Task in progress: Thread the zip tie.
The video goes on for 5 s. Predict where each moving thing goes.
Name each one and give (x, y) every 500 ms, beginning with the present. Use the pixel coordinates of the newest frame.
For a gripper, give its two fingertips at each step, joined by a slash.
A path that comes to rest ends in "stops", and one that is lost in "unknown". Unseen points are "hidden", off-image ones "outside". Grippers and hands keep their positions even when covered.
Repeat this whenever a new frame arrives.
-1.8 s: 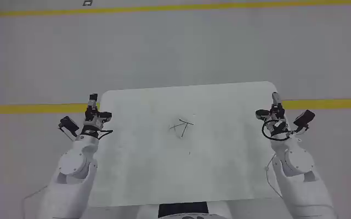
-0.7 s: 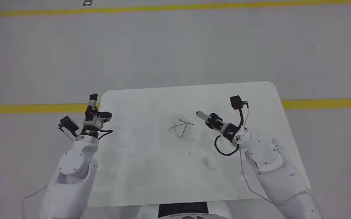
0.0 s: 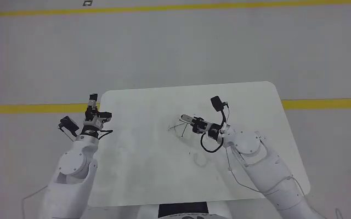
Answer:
right gripper: (182, 116)/(194, 129) (184, 116)/(194, 129) (177, 116)/(189, 128) (169, 119)/(182, 125) (163, 128)/(179, 118) (164, 135)/(179, 115) (165, 137)/(177, 114) (168, 139)/(173, 114) (170, 139)/(171, 114) (173, 134)/(173, 115) (176, 131)/(176, 118)

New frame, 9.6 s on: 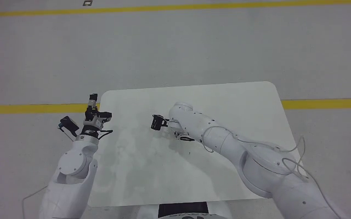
black zip tie: hidden hidden (173, 123) (171, 120) (168, 114) (165, 109) (163, 106) (162, 104) (162, 102) (163, 101) (166, 97)
left gripper: (94, 95)/(109, 115) (94, 95)/(109, 115) (94, 95)/(109, 115) (95, 96)/(110, 115) (97, 97)/(112, 116) (100, 98)/(115, 117) (108, 102)/(123, 121) (115, 105)/(131, 125) (120, 108)/(137, 124) (124, 110)/(142, 121) (129, 108)/(152, 121)
right gripper: (177, 128)/(177, 126) (176, 126)/(175, 125) (174, 125)/(174, 123) (172, 120)/(172, 119) (169, 113)/(169, 114) (166, 107)/(166, 109) (164, 105)/(164, 108) (162, 104)/(162, 107) (162, 103)/(163, 106) (163, 101)/(164, 104) (166, 98)/(166, 100)

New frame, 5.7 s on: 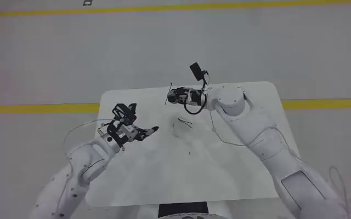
black zip tie: (168, 94) (167, 95) (166, 95) (166, 96) (165, 98) (165, 99) (164, 100) (163, 101) stops
left gripper: (135, 104)/(158, 128) (143, 103)/(161, 128) (147, 101)/(163, 127) (149, 99)/(164, 125) (152, 100)/(163, 122) (155, 103)/(162, 118) (157, 107)/(161, 114) (159, 108)/(161, 111) (158, 107)/(160, 111) stops
right gripper: (168, 94)/(168, 97) (167, 95)/(167, 98) (166, 96)/(166, 99) (165, 97)/(165, 100) (165, 99)/(165, 101) (164, 100)/(164, 103) (164, 102)/(164, 104) (163, 103)/(163, 105) (161, 103)/(161, 106) (160, 103)/(160, 106) (158, 97)/(165, 109)

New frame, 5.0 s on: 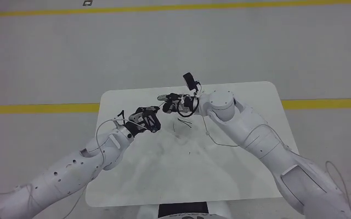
black zip tie: (162, 104) (157, 99) (151, 95) (142, 91) (130, 87) (128, 91) (126, 95) (121, 91) (114, 75) (111, 77) (109, 90)
left gripper: (158, 108)/(159, 109) (152, 103)/(153, 104) (145, 98)/(146, 100) (135, 93)/(136, 95) (122, 89)/(123, 91) (120, 95)/(122, 97) (118, 98)/(119, 100) (112, 94)/(114, 96) (107, 78)/(108, 80) (101, 79)/(103, 81) (98, 91)/(100, 93)
right gripper: (158, 98)/(164, 109) (164, 88)/(173, 107) (166, 84)/(177, 106) (166, 84)/(177, 106) (166, 84)/(177, 106) (166, 84)/(177, 106) (166, 84)/(177, 106) (166, 84)/(177, 106) (166, 84)/(177, 106) (166, 84)/(177, 106) (165, 86)/(174, 107)

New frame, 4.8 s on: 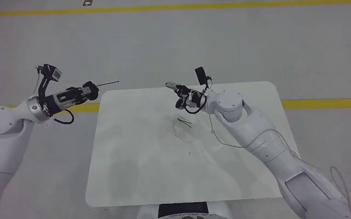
black zip tie: (105, 84) (114, 98) (123, 103) (130, 111) (133, 114) (133, 114) (133, 114) (134, 115) (135, 114) (134, 115) (132, 117)
left gripper: (95, 86)/(97, 88) (103, 99)/(105, 101) (113, 104)/(114, 106) (121, 111)/(122, 113) (124, 114)/(125, 116) (124, 114)/(125, 116) (124, 114)/(125, 116) (124, 114)/(125, 116) (124, 114)/(126, 118) (120, 110)/(127, 121) (119, 109)/(129, 122)
right gripper: (166, 84)/(177, 106) (164, 89)/(169, 108) (160, 93)/(161, 111) (155, 99)/(154, 116) (152, 103)/(151, 117) (149, 107)/(149, 117) (146, 111)/(146, 116) (146, 113)/(146, 115) (147, 112)/(148, 114) (146, 112)/(147, 114) (144, 114)/(144, 116)

